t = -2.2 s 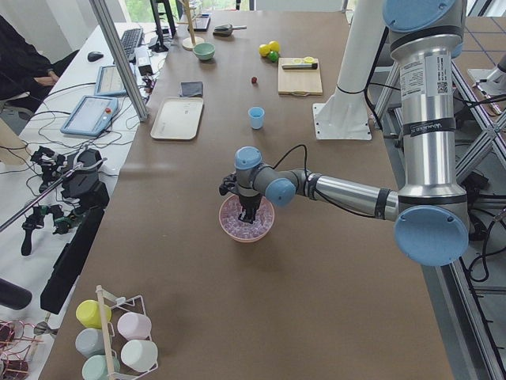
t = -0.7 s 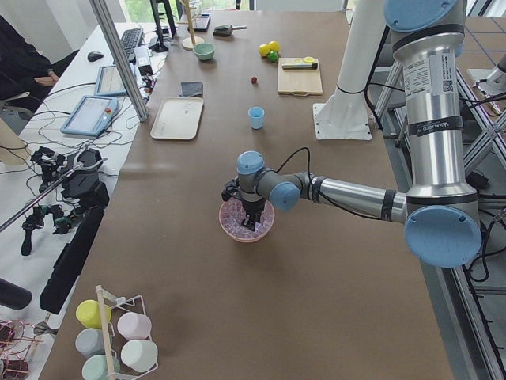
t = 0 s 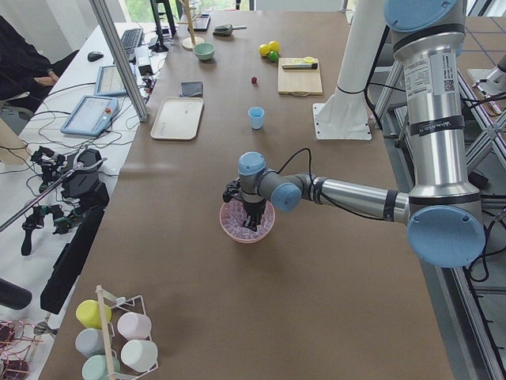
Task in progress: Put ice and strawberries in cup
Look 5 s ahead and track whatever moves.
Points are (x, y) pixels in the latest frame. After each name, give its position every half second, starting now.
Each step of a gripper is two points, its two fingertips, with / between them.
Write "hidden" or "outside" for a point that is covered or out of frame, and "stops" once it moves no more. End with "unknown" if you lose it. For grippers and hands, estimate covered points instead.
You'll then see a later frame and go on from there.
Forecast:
clear ice cube: (251, 229) (245, 196) (238, 164) (233, 132) (242, 123) (251, 114) (255, 111) (256, 112) hidden hidden hidden
robot's left gripper: (254, 231)/(257, 226) (253, 223)/(256, 218) (235, 189)/(238, 185) (230, 134)/(231, 130) (244, 116)/(245, 112) (249, 110)/(250, 105) (255, 108)/(256, 104) (254, 108)/(255, 104) (251, 112)/(253, 99) (236, 114)/(240, 98) (206, 130)/(215, 116)

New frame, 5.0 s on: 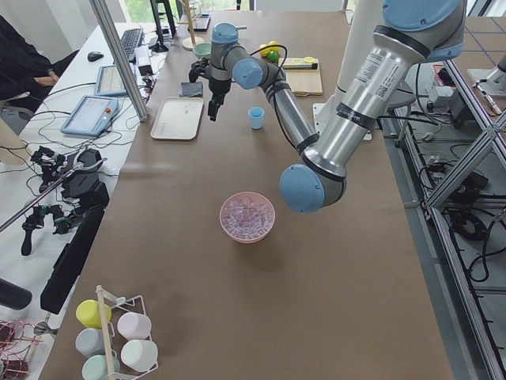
red strawberry: hidden hidden (254, 80) (254, 80) (254, 80) (254, 80) (251, 79) (247, 78) (254, 89) (263, 100) hidden
robot's left gripper: (205, 132)/(214, 118) (190, 169)/(205, 152) (188, 172)/(203, 155) (187, 172)/(202, 155) (187, 172)/(202, 155) (187, 170)/(202, 153) (187, 170)/(201, 152) (185, 171)/(199, 153) (181, 169)/(195, 151) stops
robot's right gripper: (237, 12)/(238, 6) (237, 35)/(238, 29) (246, 68)/(245, 62) (252, 79)/(250, 72) (254, 82)/(252, 75) (254, 82)/(253, 78) (249, 78)/(249, 75) (242, 75)/(242, 72) (255, 97)/(255, 94) (260, 109)/(261, 106) (255, 111)/(256, 108)

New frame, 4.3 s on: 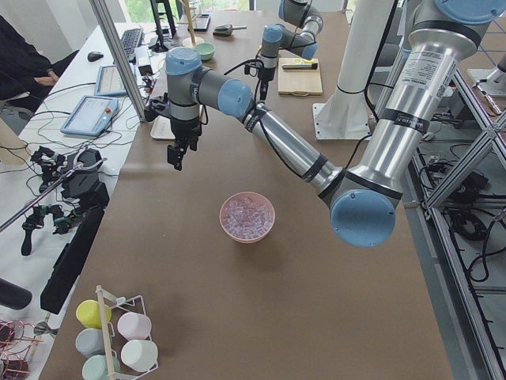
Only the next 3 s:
robot's left gripper: (179, 169)/(193, 152) (178, 170)/(192, 152) (178, 170)/(192, 153) (178, 180)/(192, 162) (183, 226)/(196, 205) (186, 247)/(197, 221) (198, 264)/(208, 237)
robot's right gripper: (261, 107)/(261, 104) (256, 111)/(257, 108) (255, 110)/(255, 103) (244, 87)/(244, 78) (238, 51)/(238, 44) (242, 16)/(243, 9) (249, 2)/outside

